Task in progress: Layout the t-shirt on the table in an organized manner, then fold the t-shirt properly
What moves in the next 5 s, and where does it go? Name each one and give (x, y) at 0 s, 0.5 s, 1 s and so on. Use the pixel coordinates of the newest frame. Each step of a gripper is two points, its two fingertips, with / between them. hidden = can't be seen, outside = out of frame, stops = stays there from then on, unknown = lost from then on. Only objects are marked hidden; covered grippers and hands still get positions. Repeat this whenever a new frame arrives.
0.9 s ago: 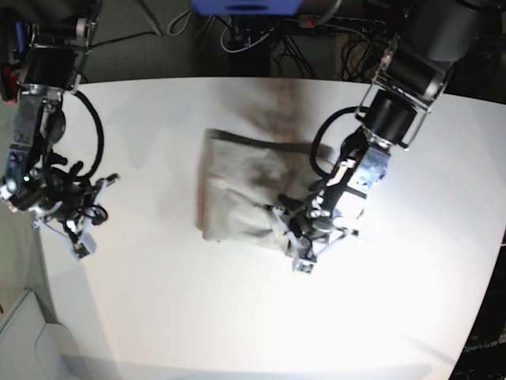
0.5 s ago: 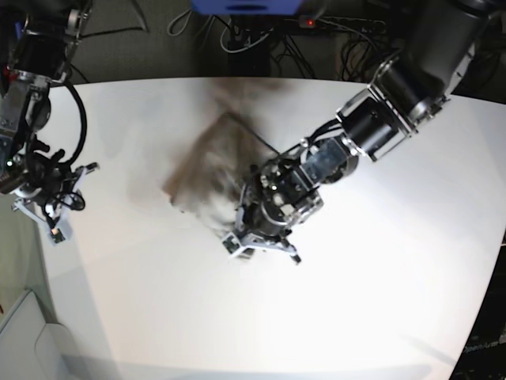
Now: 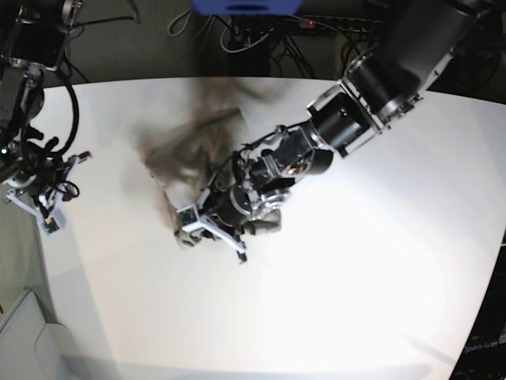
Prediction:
grey t-shirt: (212, 178) (201, 176) (192, 177) (191, 179) (192, 180) (195, 181) (200, 182) (203, 183) stops
robot's left gripper: (206, 234)/(205, 230) (185, 231)/(184, 226) (172, 229)/(171, 221) (170, 247)/(172, 216) (246, 339)/(217, 312) (345, 207)/(344, 207) (348, 187)/(348, 187) (355, 189)/(355, 189) (366, 186)/(365, 186) (388, 152)/(388, 152) (377, 92)/(377, 92)
robot's right gripper: (73, 195)/(72, 195) (74, 194)/(73, 195) (77, 194)/(76, 194) (77, 194)/(76, 194) (93, 195)/(92, 196) (140, 194)/(139, 194) (155, 162)/(154, 162) (187, 158)/(186, 159) (167, 166)/(166, 166) (158, 146)/(157, 146) (143, 102)/(142, 103)

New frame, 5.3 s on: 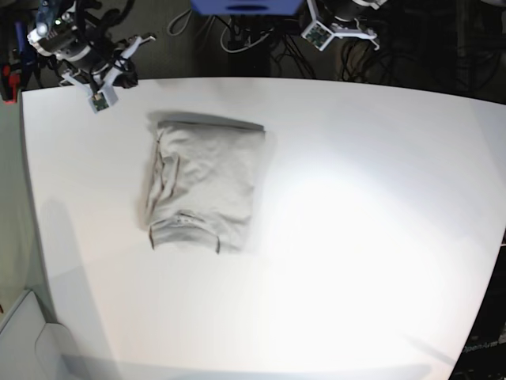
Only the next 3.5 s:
robot's left gripper: (385, 64)/(385, 64) (404, 28)/(404, 28) outside outside outside (336, 14)/(336, 14) (341, 24)/(341, 24) (337, 17)/(337, 17)
robot's right gripper: (131, 83)/(130, 83) (94, 55)/(93, 55) (83, 14)/(82, 14) (105, 3)/(105, 2) outside (118, 7)/(117, 7) (135, 16)/(134, 15) (131, 17)/(130, 17)

